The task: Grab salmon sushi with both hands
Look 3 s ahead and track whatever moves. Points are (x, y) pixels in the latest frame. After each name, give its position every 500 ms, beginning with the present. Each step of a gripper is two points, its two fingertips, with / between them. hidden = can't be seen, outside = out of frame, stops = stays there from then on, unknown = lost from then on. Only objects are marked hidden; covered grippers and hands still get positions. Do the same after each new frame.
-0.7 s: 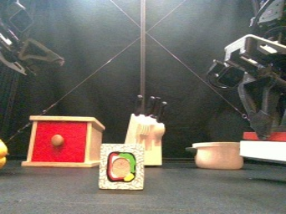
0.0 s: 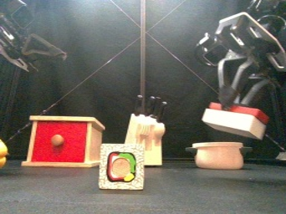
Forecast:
red and white salmon sushi: (235, 121) (185, 90) (150, 86) (139, 71) (139, 73) stops
left gripper: (66, 55)/(65, 58) (71, 51)/(79, 69) (86, 37)/(97, 62) (113, 45)/(120, 70) (128, 57)/(130, 79) (132, 63)/(132, 80) (133, 66)/(133, 79)
right gripper: (226, 109)/(234, 111) (182, 79)/(189, 84) (149, 74)/(156, 79) (139, 60)/(146, 66) (138, 62)/(145, 68) stops

